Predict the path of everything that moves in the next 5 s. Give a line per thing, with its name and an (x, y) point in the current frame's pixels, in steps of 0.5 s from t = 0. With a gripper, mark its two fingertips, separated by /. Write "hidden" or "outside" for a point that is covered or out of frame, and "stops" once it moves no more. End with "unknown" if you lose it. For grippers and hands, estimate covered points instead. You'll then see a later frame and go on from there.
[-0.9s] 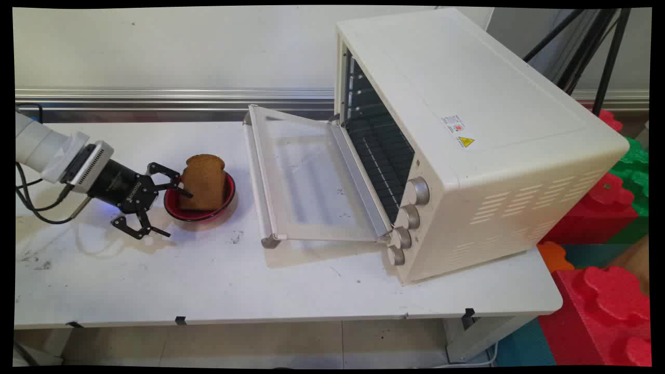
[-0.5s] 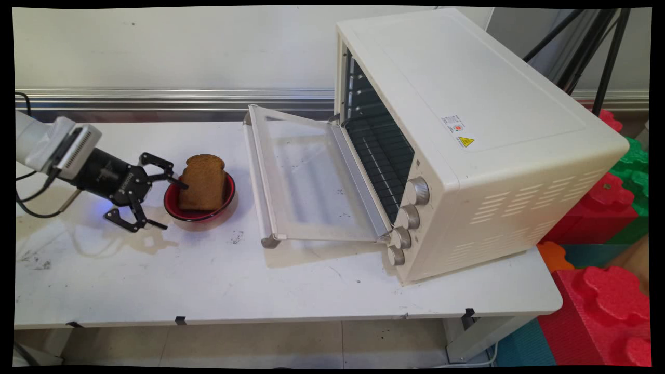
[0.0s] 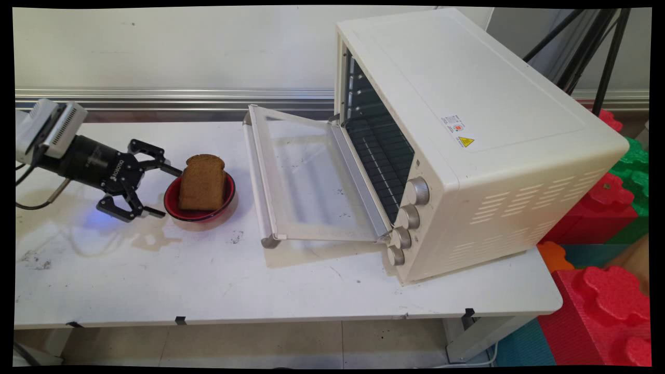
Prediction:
black robot gripper: (182, 173)/(164, 215) (174, 168)/(160, 209) (181, 165)/(170, 206) (189, 162)/(181, 202) (196, 160)/(192, 198) (215, 163)/(214, 200) (234, 167)/(236, 202) (246, 171)/(249, 200) (252, 177)/(254, 195) (259, 182)/(260, 191) (264, 181)/(265, 186)

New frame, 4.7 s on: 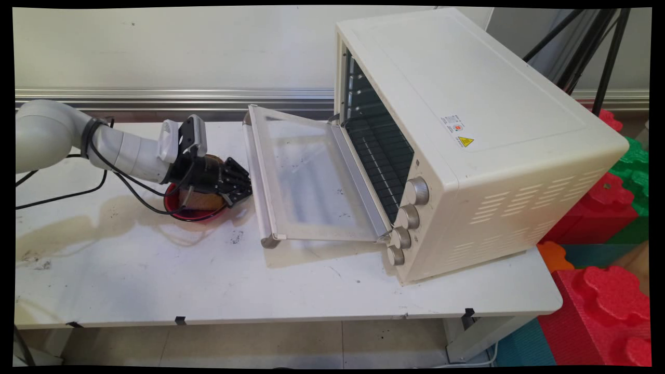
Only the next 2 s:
glass oven door: (309, 175) (310, 172) (312, 170) (317, 162) (325, 154)
black robot gripper: (261, 184)/(262, 189) (265, 180)/(266, 185) (270, 176)/(271, 181) (283, 164)/(284, 170) (300, 152)/(300, 157)

